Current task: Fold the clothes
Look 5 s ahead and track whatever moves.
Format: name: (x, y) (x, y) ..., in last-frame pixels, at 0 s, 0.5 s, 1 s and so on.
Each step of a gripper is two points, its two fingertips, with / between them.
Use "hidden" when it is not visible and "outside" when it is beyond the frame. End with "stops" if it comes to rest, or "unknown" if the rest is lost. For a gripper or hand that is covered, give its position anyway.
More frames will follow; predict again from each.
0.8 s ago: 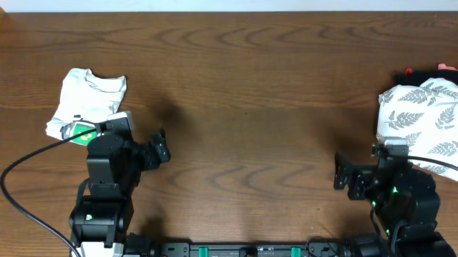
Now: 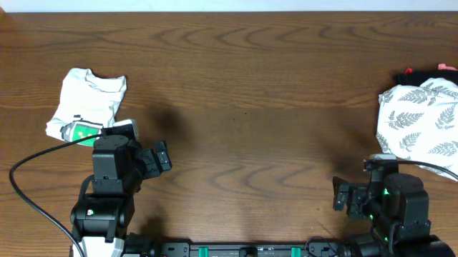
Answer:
robot's left gripper: (130, 150)/(165, 143) (130, 150)/(165, 143) (130, 150)/(165, 143) (130, 150)/(165, 144) (130, 150)/(165, 144) (130, 150)/(165, 144) (133, 165)/(166, 160) (127, 145)/(164, 145) (127, 146)/(164, 146) (118, 138)/(158, 139) (127, 146)/(164, 146)
robot's right gripper: (334, 179)/(375, 179) (351, 186)/(395, 187) (345, 150)/(387, 151) (333, 142)/(372, 143) stops

